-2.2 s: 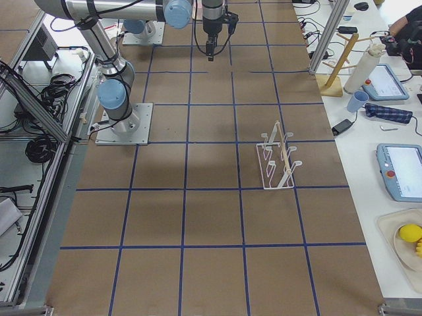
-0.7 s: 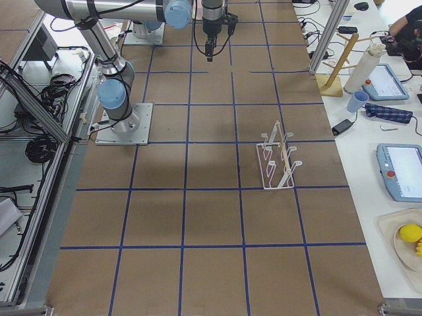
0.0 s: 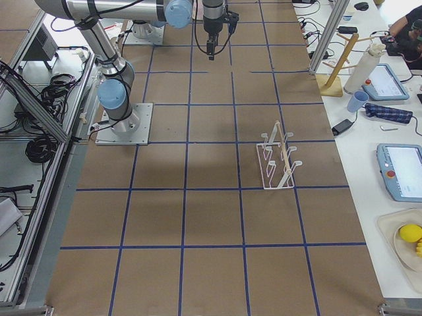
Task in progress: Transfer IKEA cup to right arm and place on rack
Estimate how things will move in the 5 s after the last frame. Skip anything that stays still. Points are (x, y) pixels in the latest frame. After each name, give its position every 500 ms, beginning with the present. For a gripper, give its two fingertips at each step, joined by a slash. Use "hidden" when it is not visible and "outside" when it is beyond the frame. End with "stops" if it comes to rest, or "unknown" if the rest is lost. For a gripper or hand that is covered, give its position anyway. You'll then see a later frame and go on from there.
robot's right gripper: (215, 46)/(211, 60) (217, 28)/(213, 46) (219, 8)/(215, 29) outside/(217, 21) outside/(219, 14) outside/(222, 10) stops

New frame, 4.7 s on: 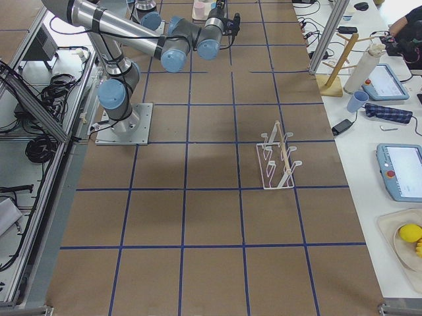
robot's left gripper: outside outside (216, 0)/(216, 0) (216, 2)/(216, 1) (215, 2)/(215, 1) (215, 2)/(215, 1) (215, 1)/(215, 1) (215, 1)/(215, 1) (215, 1)/(215, 1) (215, 4)/outside (216, 7)/outside
robot's right gripper: outside/(222, 9) outside/(222, 10) outside/(222, 11) outside/(221, 11) outside/(220, 10) outside/(218, 12) outside/(214, 8) outside/(215, 7) outside/(215, 5) outside/(217, 6) (228, 1)/(224, 16)

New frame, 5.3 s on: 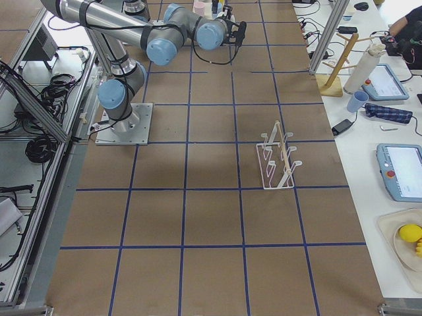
white cup: (223, 14) (229, 48) (235, 81) (242, 102) (251, 113) (260, 124) (262, 129) (262, 134) (261, 139) (259, 143) (259, 144)
robot's left gripper: (215, 11)/outside (221, 20)/(222, 16) outside/(230, 3) outside outside outside stops
robot's right gripper: (230, 15)/(227, 30) (228, 40)/(226, 55) (232, 73)/(234, 85) (247, 99)/(251, 110) (259, 110)/(264, 121) (262, 115)/(267, 126) (263, 119)/(268, 131) (262, 123)/(267, 135) (260, 130)/(264, 142) (259, 134)/(263, 146) (258, 136)/(262, 148)

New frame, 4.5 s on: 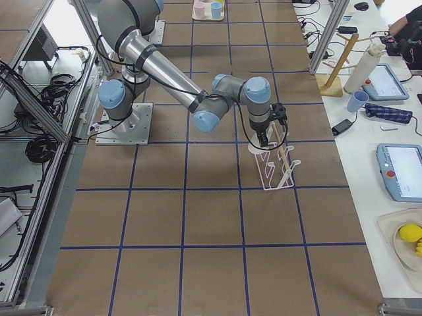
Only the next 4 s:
robot's right gripper: (259, 134)/(263, 146) (258, 136)/(262, 148) (258, 132)/(263, 149) (256, 126)/(261, 143) (240, 101)/(241, 119) (227, 70)/(226, 87) (218, 48)/(216, 63) (213, 44)/(211, 58) (214, 48)/(212, 61)

